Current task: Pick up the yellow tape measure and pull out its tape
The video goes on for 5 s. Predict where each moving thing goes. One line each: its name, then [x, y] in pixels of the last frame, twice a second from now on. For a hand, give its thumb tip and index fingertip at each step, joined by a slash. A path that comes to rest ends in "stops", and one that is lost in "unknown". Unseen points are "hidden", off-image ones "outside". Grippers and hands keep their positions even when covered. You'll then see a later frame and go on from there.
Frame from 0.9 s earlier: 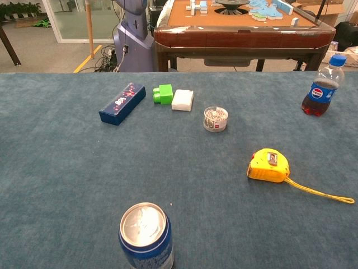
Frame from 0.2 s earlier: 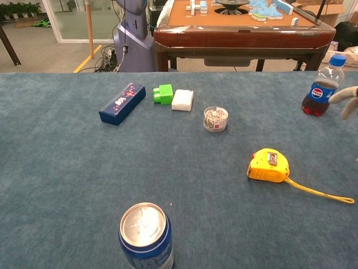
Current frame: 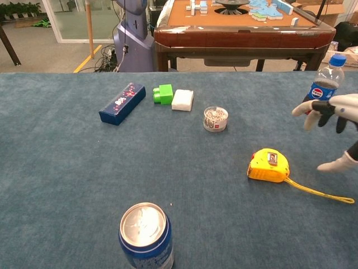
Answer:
yellow tape measure: [269, 166] [269, 166] [269, 166] [271, 168] [273, 169] [252, 145] [194, 107] [160, 95] [145, 99] [136, 100] [129, 103]
left robot hand: outside outside outside outside outside outside [40, 92]/[43, 47] [70, 95]/[71, 54] [95, 100]/[92, 61] [102, 101]/[98, 63] [107, 101]/[101, 64]
right robot hand: [318, 168]/[293, 114] [281, 176]/[258, 127] [270, 181]/[251, 141] [271, 182]/[255, 151] [274, 182]/[259, 155] [253, 158]/[239, 132] [194, 119]/[187, 92] [157, 106]/[156, 79] [141, 109]/[143, 82] [130, 110]/[135, 84] [123, 112]/[128, 86]

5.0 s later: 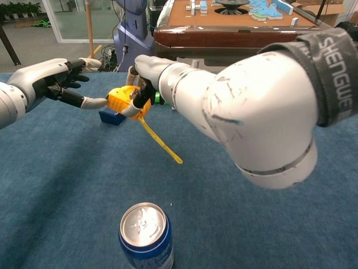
yellow tape measure: [129, 103] [126, 105] [125, 107] [124, 107] [126, 108] [128, 110] [130, 111] [133, 111] [137, 111] [156, 110] [206, 109]
left robot hand: [107, 101]/[101, 64] [108, 103]/[102, 66] [109, 105]/[103, 69] [105, 104]/[98, 68] [97, 100]/[88, 65] [92, 99]/[84, 66] [89, 98]/[90, 82] [88, 96]/[88, 90] [85, 98]/[86, 94] [70, 98]/[71, 94] [63, 94]/[63, 90]
right robot hand: [123, 112]/[128, 86] [119, 115]/[126, 89] [118, 116]/[125, 91] [120, 117]/[125, 90] [122, 119]/[127, 92] [124, 120]/[129, 94] [126, 122]/[132, 95] [129, 121]/[134, 95] [134, 121]/[137, 96] [155, 119]/[154, 95] [209, 120]/[200, 94]

